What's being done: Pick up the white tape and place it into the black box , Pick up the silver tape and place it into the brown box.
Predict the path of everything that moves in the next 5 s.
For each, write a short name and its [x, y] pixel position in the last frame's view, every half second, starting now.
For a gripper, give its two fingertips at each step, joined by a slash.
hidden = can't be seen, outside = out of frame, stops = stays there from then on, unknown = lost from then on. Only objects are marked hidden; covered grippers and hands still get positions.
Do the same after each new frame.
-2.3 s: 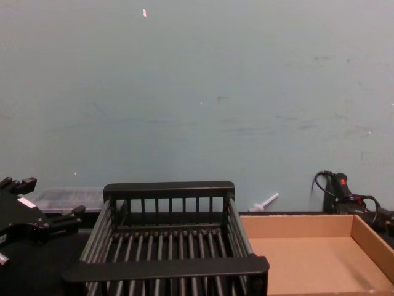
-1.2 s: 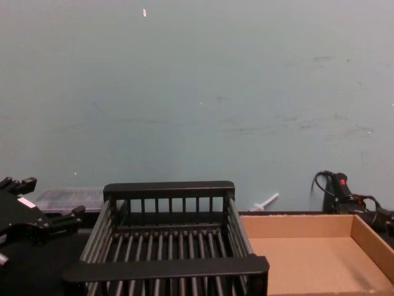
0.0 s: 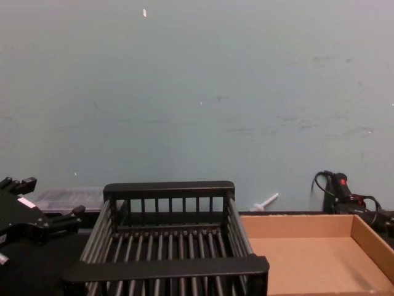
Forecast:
robot's right gripper: [382, 209]/outside [383, 208]/outside [390, 220]/outside outside outside outside outside outside outside outside outside

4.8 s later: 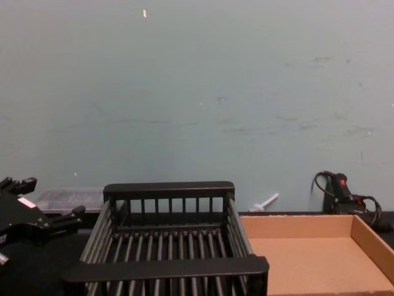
white tape roll: hidden hidden hidden hidden hidden hidden [387, 286] [367, 239] [327, 203] [276, 181] [227, 178]
robot's right gripper: outside outside outside outside outside outside outside [388, 213]/[393, 211] [347, 179]/[351, 177] [295, 154]/[299, 151] [244, 150]/[247, 148]

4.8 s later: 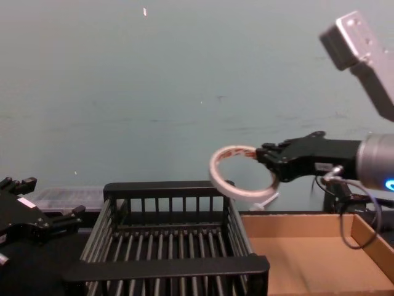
white tape roll: [244, 174] [202, 183] [190, 207] [189, 210] [191, 256] stops
robot's right gripper: [262, 149]/[266, 147] [218, 158]/[222, 156] [205, 181]/[209, 178] [205, 184]/[209, 181] [197, 187]/[213, 176] [189, 193]/[220, 171] [190, 190]/[225, 166] [219, 177]/[255, 155] [256, 194]/[293, 170] [276, 250]/[314, 221] outside/[302, 288]

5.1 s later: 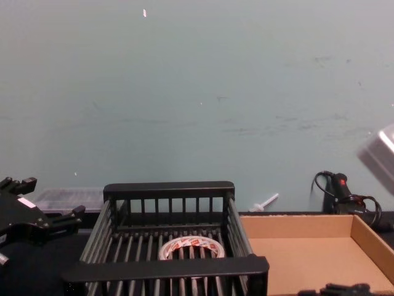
silver tape roll: hidden hidden hidden hidden hidden hidden hidden hidden hidden [318, 243] [313, 232]
robot's right gripper: outside outside outside outside outside outside outside outside outside [315, 250]/[321, 244] [326, 196]/[333, 193]

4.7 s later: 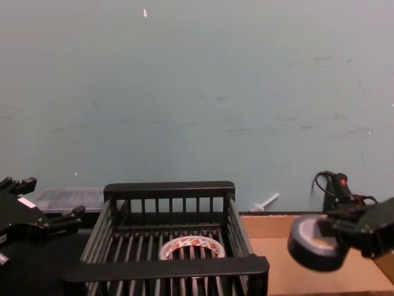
silver tape roll: [318, 243] [309, 224] [303, 219] [303, 236] [303, 257] stops
robot's right gripper: [322, 223]/[328, 219] [321, 187]/[328, 184] [310, 206]/[316, 203] [309, 214]/[316, 211] [301, 216]/[321, 208] [293, 219]/[330, 205] [292, 219]/[331, 205] [297, 204]/[337, 190] [329, 183]/[375, 168] [336, 196]/[383, 179] [336, 195]/[383, 178]

